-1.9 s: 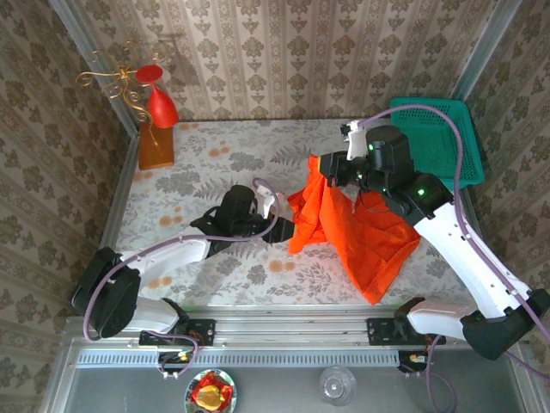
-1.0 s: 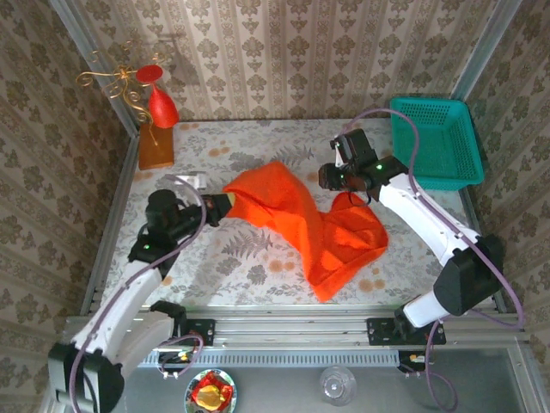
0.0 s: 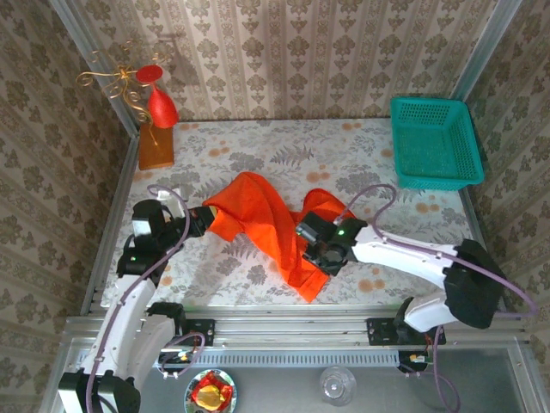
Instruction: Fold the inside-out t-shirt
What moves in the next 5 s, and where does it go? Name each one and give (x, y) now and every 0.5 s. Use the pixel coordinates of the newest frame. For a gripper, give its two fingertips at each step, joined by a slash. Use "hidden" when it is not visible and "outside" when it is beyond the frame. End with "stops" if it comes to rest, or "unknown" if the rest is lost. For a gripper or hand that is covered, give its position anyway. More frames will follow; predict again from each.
orange t-shirt: (287, 228) (287, 229) (287, 229) (289, 226) (294, 217) (296, 217) (295, 233) stops
robot's left gripper: (214, 209)/(214, 209) (214, 209)/(214, 209) (215, 212)/(215, 212) (208, 209)/(209, 209) (165, 168)/(165, 168) (177, 171)/(177, 171) (207, 221)/(211, 216) (196, 234)/(215, 227) (215, 237)/(232, 233) (225, 239)/(240, 237) (211, 239)/(231, 237)
robot's right gripper: (312, 258)/(321, 265) (310, 274)/(320, 280) (316, 280)/(321, 283) (325, 272)/(325, 272) (408, 199)/(408, 199) (414, 157)/(414, 157) (356, 180)/(368, 183) (363, 204)/(376, 208) (362, 209)/(376, 213) stops

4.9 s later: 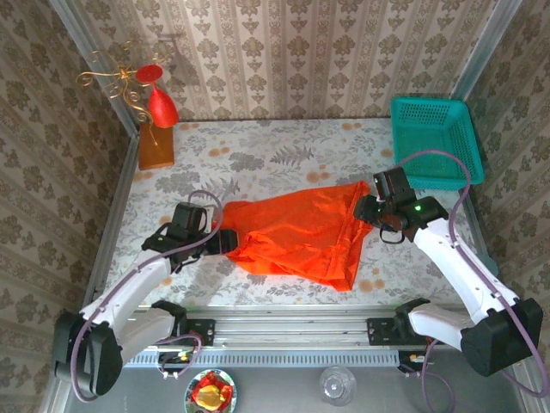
robot's left gripper: (216, 241)/(235, 240) (205, 244)/(224, 238) (219, 239)/(226, 236) (220, 242)/(225, 239) stops
robot's right gripper: (360, 210)/(374, 215) (360, 211)/(374, 216) (360, 211)/(374, 216) (349, 231)/(362, 235) (338, 246)/(349, 248) (337, 246)/(348, 246) (356, 249)/(361, 249) (349, 245)/(359, 248) (346, 245)/(354, 248) (352, 249)/(354, 250) (351, 244)/(356, 247)

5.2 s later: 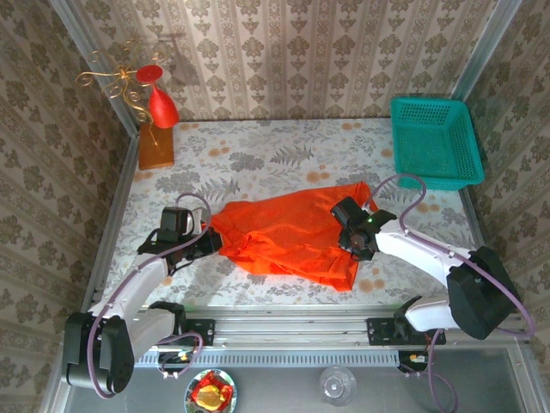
orange t-shirt: (297, 235) (294, 233) (285, 215) (278, 164) (258, 161) (300, 151) (268, 167) (295, 186) (285, 144) (279, 105) (279, 126)
robot's left gripper: (221, 241)/(221, 241) (220, 239)/(220, 239) (176, 166)/(176, 166) (124, 112)/(124, 112) (122, 68)/(122, 68) (146, 81)/(146, 81) (131, 97)/(131, 97) (120, 102)/(120, 102) (182, 77)/(182, 77) (168, 2)/(168, 2) (202, 172)/(203, 172)
robot's right gripper: (349, 244)/(356, 248) (353, 249)/(353, 249) (377, 185)/(377, 185) (443, 142)/(443, 142) (388, 135)/(388, 135) (430, 118)/(431, 118) (433, 130)/(433, 130) (476, 133)/(476, 133) (402, 104)/(402, 104) (419, 44)/(419, 44) (373, 156)/(374, 156)

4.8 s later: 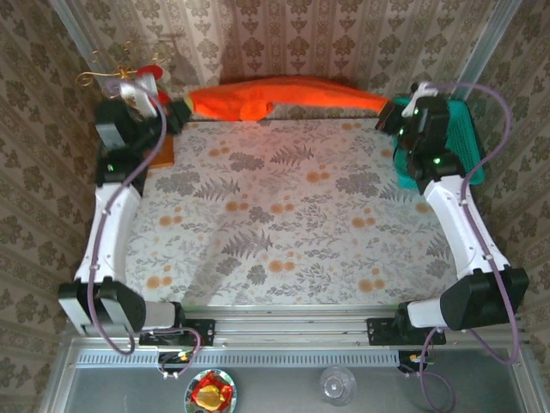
orange t-shirt: (279, 96) (279, 171) (283, 188) (283, 188) (283, 189) (283, 189) (283, 189) (283, 189) (283, 192) (282, 196) (282, 199)
robot's left gripper: (190, 99)/(190, 99) (210, 221)/(210, 221) (203, 240)/(209, 235) (211, 245)/(218, 241) (216, 245)/(224, 241) (208, 249)/(216, 244) (210, 243)/(218, 238) (229, 256)/(231, 255) (220, 266)/(223, 265) (216, 268)/(219, 266) (223, 257)/(223, 257)
robot's right gripper: (388, 105)/(388, 105) (370, 195)/(370, 195) (375, 218)/(385, 222) (335, 225)/(346, 228) (263, 236)/(271, 235) (245, 251)/(252, 249) (249, 263)/(257, 262) (277, 234)/(285, 234) (327, 233)/(343, 236) (355, 230)/(375, 235) (367, 239)/(380, 244)

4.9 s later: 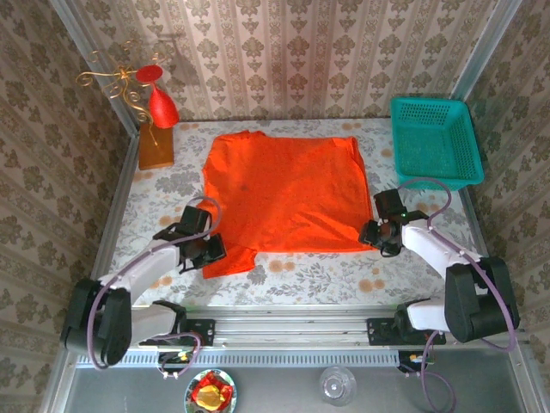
orange t-shirt: (282, 199) (282, 199) (283, 200) (284, 201) (284, 202) (284, 202) (284, 210) (284, 217) stops
robot's left gripper: (222, 254)/(222, 254) (223, 255)/(224, 255) (220, 254)/(220, 254) (217, 254)/(218, 254) (214, 251)/(215, 251) (218, 249)/(218, 249) (214, 266)/(216, 265) (211, 271)/(214, 269) (223, 217)/(224, 217) stops
robot's right gripper: (366, 239)/(380, 244) (367, 236)/(375, 240) (374, 242)/(380, 245) (372, 236)/(381, 243) (368, 245)/(378, 252) (359, 239)/(369, 247) (365, 249)/(375, 259) (371, 252)/(381, 261) (362, 188)/(371, 192) (350, 152)/(355, 153) (354, 158)/(361, 157)

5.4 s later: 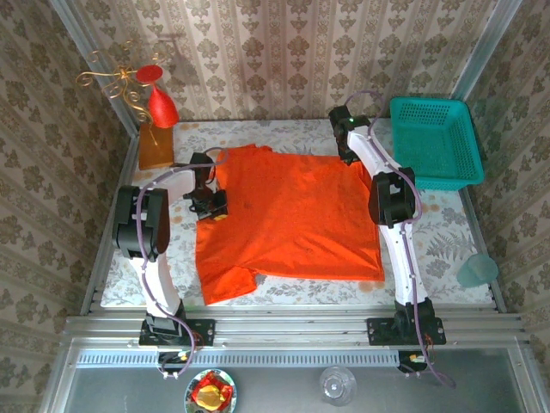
robot's left gripper: (224, 217)/(224, 217) (224, 217)/(224, 217) (224, 217)/(224, 217) (223, 217)/(223, 217) (223, 217)/(223, 217) (222, 218)/(222, 218) (222, 218)/(222, 218) (222, 217)/(224, 217) (220, 219)/(221, 219) (218, 214)/(219, 213) (221, 189)/(222, 189)
robot's right gripper: (358, 158)/(365, 157) (354, 161)/(364, 159) (353, 161)/(364, 158) (361, 159)/(370, 157) (367, 158)/(368, 158) (370, 150)/(370, 150) (368, 149)/(374, 151) (352, 149)/(359, 151) (353, 150)/(365, 155) (352, 161)/(364, 165) (344, 211)/(358, 218)

